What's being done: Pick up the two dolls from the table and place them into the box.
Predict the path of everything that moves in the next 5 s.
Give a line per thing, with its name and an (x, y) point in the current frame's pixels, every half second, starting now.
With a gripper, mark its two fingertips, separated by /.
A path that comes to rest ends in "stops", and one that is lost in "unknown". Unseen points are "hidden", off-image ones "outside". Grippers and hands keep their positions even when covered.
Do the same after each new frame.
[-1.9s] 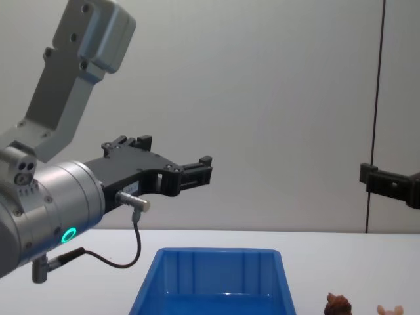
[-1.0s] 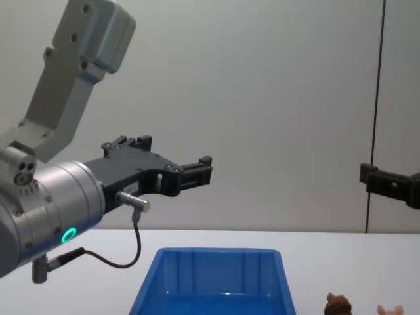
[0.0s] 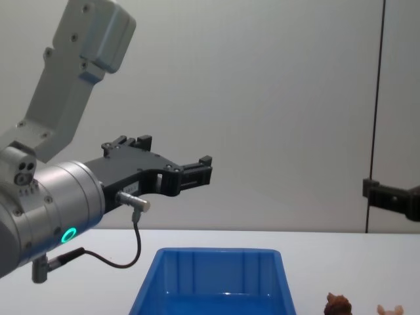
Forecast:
pink toy pig: (390, 311) (390, 311) (390, 311) (390, 311) (390, 311) (389, 311) (395, 307) (402, 260) (365, 219) (303, 255) (242, 291)
robot's right gripper: (364, 192)/outside (367, 232)/outside (375, 278)/outside outside outside outside outside (391, 287)/(414, 280) (348, 242)/(369, 235) (279, 252)/(298, 244) (206, 289)/(237, 272)

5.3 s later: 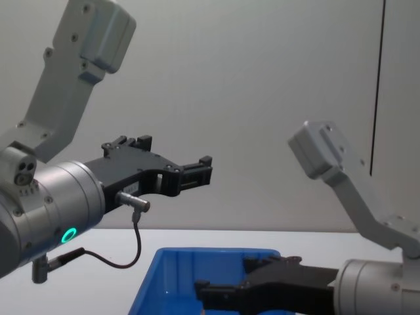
pink toy pig: (205, 313) (205, 313) (205, 313) (205, 313) (205, 313) (205, 313) (205, 313) (205, 313) (204, 313) (199, 313) (195, 314)
brown toy lion: hidden hidden hidden (338, 306) (338, 306) (338, 306) (345, 303) (346, 287) (318, 254) (268, 283) (226, 306)
robot's right gripper: (199, 293)/(243, 270) (245, 279)/(295, 255) (307, 276)/(363, 254) (325, 300)/(384, 278) outside/(374, 313) outside outside (344, 311)/(363, 306) (312, 256)/(330, 251) (258, 243)/(277, 237) (221, 260)/(264, 248)

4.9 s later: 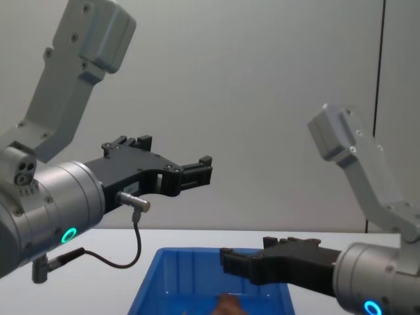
robot's left gripper: (146, 141)/(202, 161) (146, 141)/(202, 161) (146, 141)/(202, 161) (145, 143)/(201, 162) (124, 162)/(181, 178) (89, 200)/(149, 210) (68, 240)/(129, 249) (47, 279)/(107, 289) (27, 302)/(87, 314) outside outside
robot's right gripper: (224, 260)/(261, 249) (243, 244)/(296, 232) (308, 238)/(364, 229) (343, 244)/(402, 235) (353, 245)/(414, 236) (357, 246)/(417, 237) stops

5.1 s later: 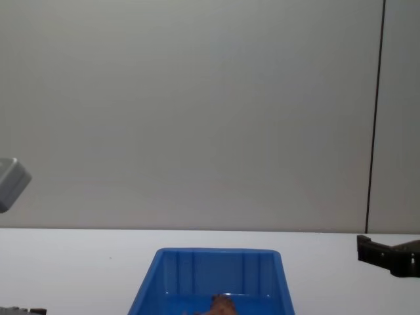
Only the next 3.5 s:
round blue toy: hidden hidden hidden hidden (87, 286) (124, 262) (161, 282) (198, 301)
robot's left gripper: outside outside outside outside (77, 278)/(83, 281) (126, 223)/(131, 226) (179, 199)/(191, 206) (223, 184)/(252, 203)

